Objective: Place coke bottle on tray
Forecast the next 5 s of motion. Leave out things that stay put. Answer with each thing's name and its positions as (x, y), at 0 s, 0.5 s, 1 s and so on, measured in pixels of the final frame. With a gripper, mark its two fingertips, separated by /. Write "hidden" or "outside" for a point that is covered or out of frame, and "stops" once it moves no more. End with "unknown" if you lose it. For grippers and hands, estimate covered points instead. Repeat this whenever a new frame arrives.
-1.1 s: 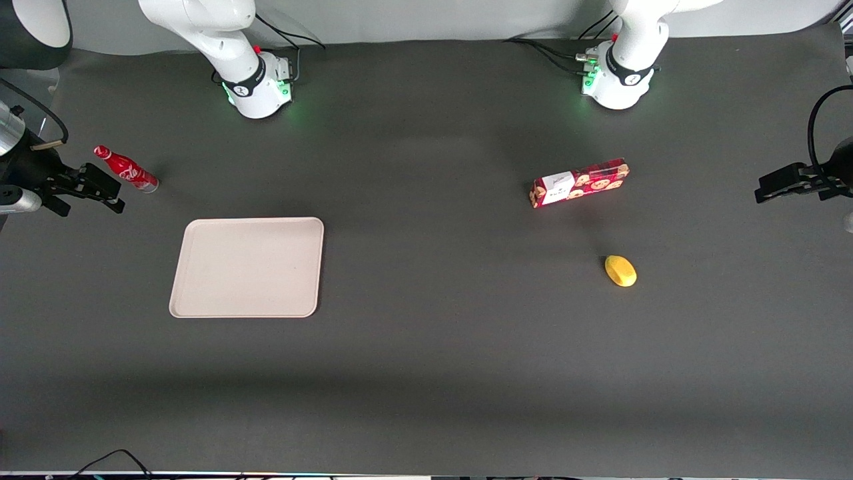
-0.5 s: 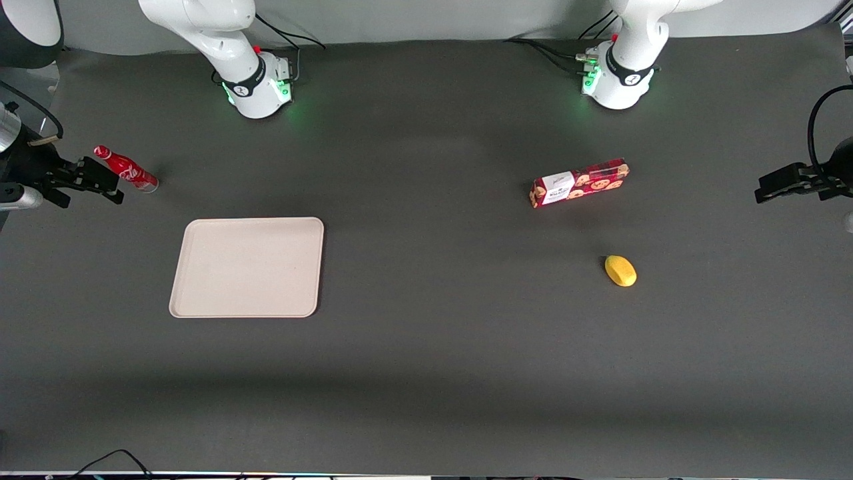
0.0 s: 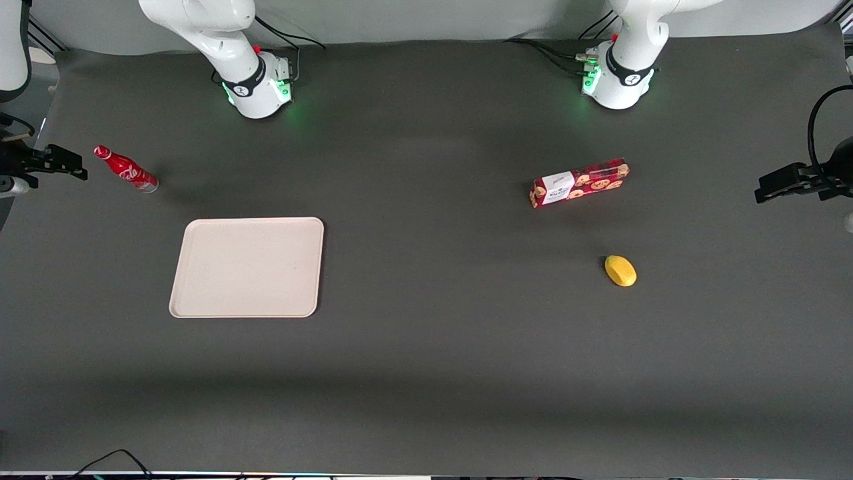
red coke bottle: (128, 169) (128, 169) (128, 169) (128, 169) (128, 169) (124, 169) (94, 171) (87, 199) (144, 263) (177, 286) (188, 285)
gripper: (41, 185)/(86, 177) (70, 163)/(106, 156) (85, 161)/(120, 155) (91, 161)/(124, 155) (102, 161)/(120, 158) (105, 161)/(117, 159) (63, 161)/(77, 158) (41, 189)/(60, 184) (119, 266)/(134, 261) (152, 283)/(166, 279) (162, 282)/(175, 279)

